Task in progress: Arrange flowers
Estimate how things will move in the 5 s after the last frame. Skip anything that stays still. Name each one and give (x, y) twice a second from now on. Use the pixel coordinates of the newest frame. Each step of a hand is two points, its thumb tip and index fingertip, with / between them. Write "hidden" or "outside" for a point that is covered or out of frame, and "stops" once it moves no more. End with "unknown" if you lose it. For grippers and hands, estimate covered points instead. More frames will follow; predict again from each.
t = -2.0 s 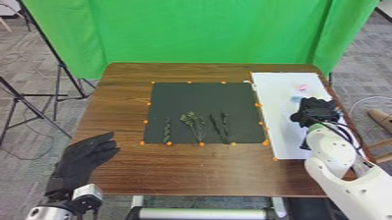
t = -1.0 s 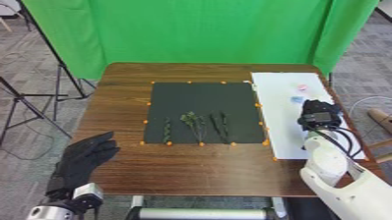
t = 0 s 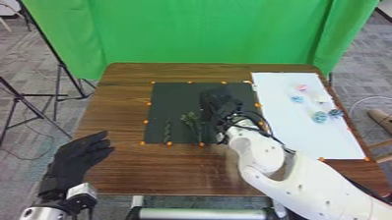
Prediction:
left robot hand: (107, 132)/(110, 142) (100, 118)/(110, 134) (97, 104)/(113, 123) (106, 110)/(116, 124) (104, 110)/(113, 126) (104, 110)/(112, 126) (99, 115)/(102, 126) (83, 129)/(87, 139) (78, 126)/(85, 142) (78, 128)/(84, 140) (79, 130)/(83, 139)
right robot hand: (203, 116)/(203, 103) (158, 116)/(156, 104) (144, 124)/(142, 110) (152, 124)/(150, 112) (152, 125)/(152, 113) (151, 125)/(152, 110) (148, 126)/(148, 108) (179, 109)/(180, 89) (238, 104)/(247, 88) (269, 107)/(281, 91) (301, 110)/(314, 94)

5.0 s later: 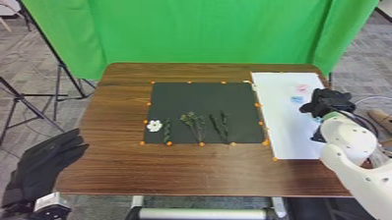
round light blue flower: (319, 117) (319, 117) (319, 117) hidden hidden hidden (279, 103) (229, 92) (194, 100) (183, 110) (178, 112)
left robot hand: (79, 130)/(83, 139) (80, 130)/(84, 139) (82, 131)/(86, 140) (84, 132)/(88, 141) (85, 131)/(89, 141) (84, 132)/(88, 141) (82, 132)/(86, 142) (82, 132)/(85, 141) (82, 129)/(86, 137) (86, 124)/(90, 132) (89, 120)/(93, 129)
right robot hand: (301, 110)/(314, 94) (315, 117)/(329, 102) (315, 121)/(328, 107) (309, 120)/(322, 106) (311, 119)/(321, 106) (305, 115)/(313, 103) (277, 106)/(284, 93) (230, 96)/(233, 82) (195, 102)/(196, 88) (183, 113)/(183, 99) (177, 115)/(177, 101)

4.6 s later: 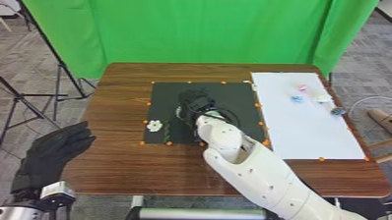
round light blue flower: (182, 112) (177, 112) (173, 111) (169, 111) (166, 112) hidden hidden (163, 111) stops
left robot hand: (87, 123)/(91, 131) (89, 120)/(93, 128) (92, 117)/(95, 125) (93, 114)/(96, 122) (94, 111)/(97, 120) (95, 112)/(98, 121) (90, 118)/(93, 128) (83, 128)/(86, 137) (85, 132)/(89, 142) (89, 132)/(92, 141) (89, 131)/(93, 140)
right robot hand: (181, 115)/(181, 101) (176, 115)/(176, 101) (172, 114)/(172, 100) (168, 114)/(169, 100) (166, 114)/(169, 99) (163, 113)/(168, 97) (161, 106)/(168, 84) (200, 94)/(210, 68) (280, 95)/(292, 78) (294, 103)/(305, 88) (306, 101)/(319, 85)

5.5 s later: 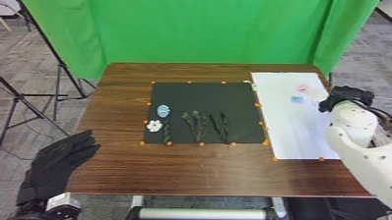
left robot hand: (91, 131)/(95, 140) (92, 131)/(96, 140) (93, 130)/(97, 139) (95, 130)/(98, 139) (96, 130)/(100, 139) (94, 131)/(98, 140) (93, 131)/(96, 140) (94, 128)/(97, 137) (97, 122)/(100, 131) stops
right robot hand: (320, 108)/(332, 92) (325, 114)/(336, 100) (323, 114)/(333, 101) (328, 115)/(335, 102) (329, 115)/(334, 103) (303, 100)/(308, 88) (254, 90)/(257, 77) (204, 97)/(205, 83) (187, 109)/(186, 95) (186, 111)/(185, 97) (184, 112)/(185, 96)

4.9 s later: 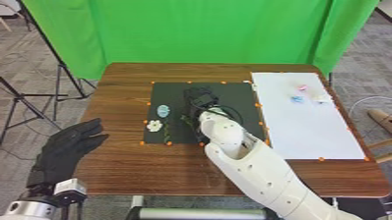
left robot hand: (100, 119)/(103, 128) (99, 124)/(102, 133) (98, 130)/(101, 139) (100, 131)/(103, 140) (101, 131)/(104, 140) (102, 130)/(105, 139) stops
right robot hand: (186, 112)/(186, 97) (177, 109)/(179, 92) (209, 90)/(217, 72) (259, 92)/(270, 75) (281, 97)/(291, 82) (291, 100)/(301, 85) (290, 101)/(299, 87) (286, 102)/(294, 89) (286, 100)/(294, 87) (286, 100)/(294, 86) (283, 100)/(291, 86)

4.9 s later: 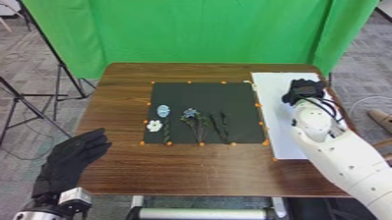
small sky blue flower: hidden hidden hidden hidden (225, 87) hidden hidden (205, 117) stops
right robot hand: (284, 100)/(292, 86) (280, 101)/(288, 88) (283, 101)/(288, 89) (275, 93)/(279, 80) (232, 90)/(236, 76) (215, 99)/(218, 84) (206, 110)/(207, 96) (201, 115)/(202, 99) (202, 109)/(205, 91) (236, 101)/(241, 83) (291, 96)/(300, 78)

